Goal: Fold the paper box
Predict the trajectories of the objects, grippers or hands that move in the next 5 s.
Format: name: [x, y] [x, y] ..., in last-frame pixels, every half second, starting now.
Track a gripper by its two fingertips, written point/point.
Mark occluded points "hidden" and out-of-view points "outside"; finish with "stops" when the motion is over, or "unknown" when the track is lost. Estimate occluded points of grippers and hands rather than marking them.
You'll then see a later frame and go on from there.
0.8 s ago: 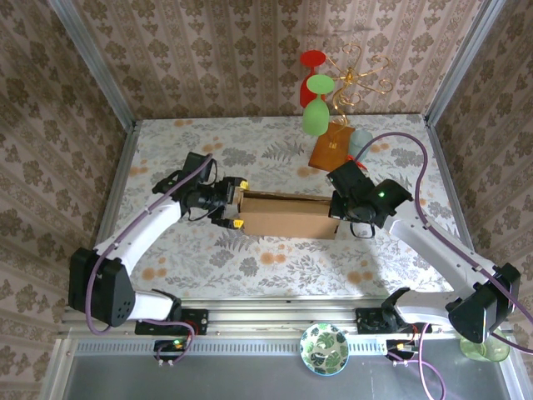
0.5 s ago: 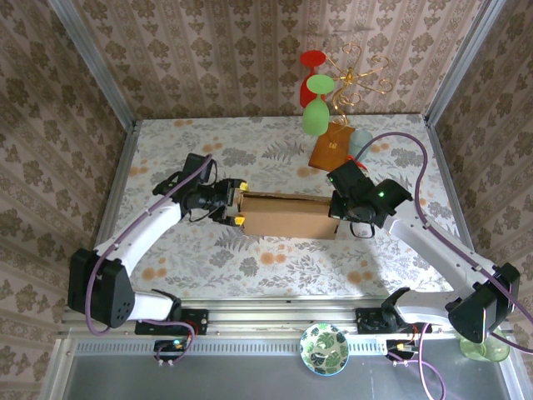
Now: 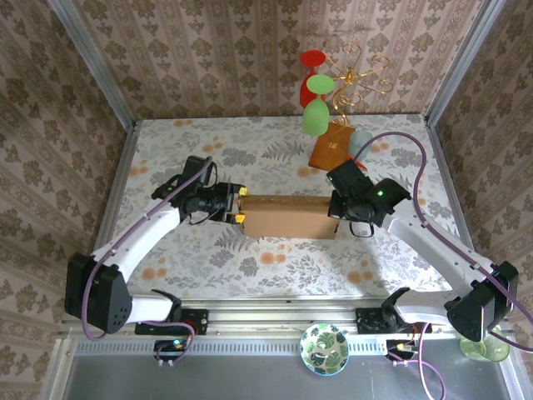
robot's left gripper: [244, 215]/[247, 197] [245, 218]/[247, 202] [245, 218]/[247, 204] [246, 218]/[248, 205] [246, 218]/[248, 205] [246, 218]/[248, 206] [246, 218]/[248, 206] [246, 218]/[248, 206] [245, 221]/[249, 201] [242, 216]/[247, 200] [244, 215]/[246, 210]
robot's right gripper: [342, 207]/[342, 207] [342, 208]/[342, 208] [337, 211]/[342, 212] [326, 201]/[343, 209] [340, 206]/[349, 227] [343, 214]/[347, 226] [343, 196]/[348, 214] [342, 212]/[345, 222] stops

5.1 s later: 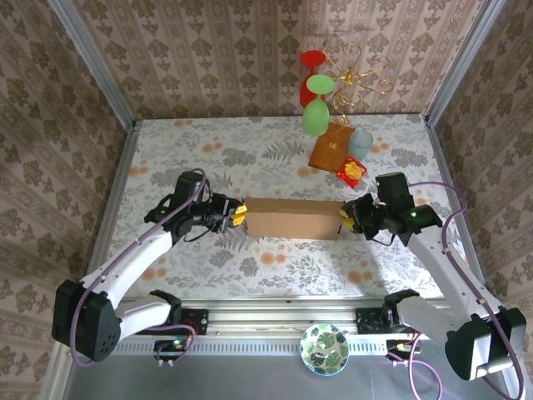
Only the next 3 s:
brown cardboard box: [295, 218] [299, 220] [306, 218] stops
robot's left gripper: [244, 215]/[246, 210] [242, 221]/[245, 213] [235, 240]/[239, 231] [181, 200]/[200, 178] [145, 216]/[176, 209] [156, 190]/[184, 188] [156, 192]/[185, 190]
robot's right gripper: [342, 213]/[345, 220] [344, 225]/[349, 232] [350, 248]/[355, 254] [378, 197]/[405, 218] [371, 205]/[401, 212] [361, 186]/[390, 188] [357, 182]/[386, 184]

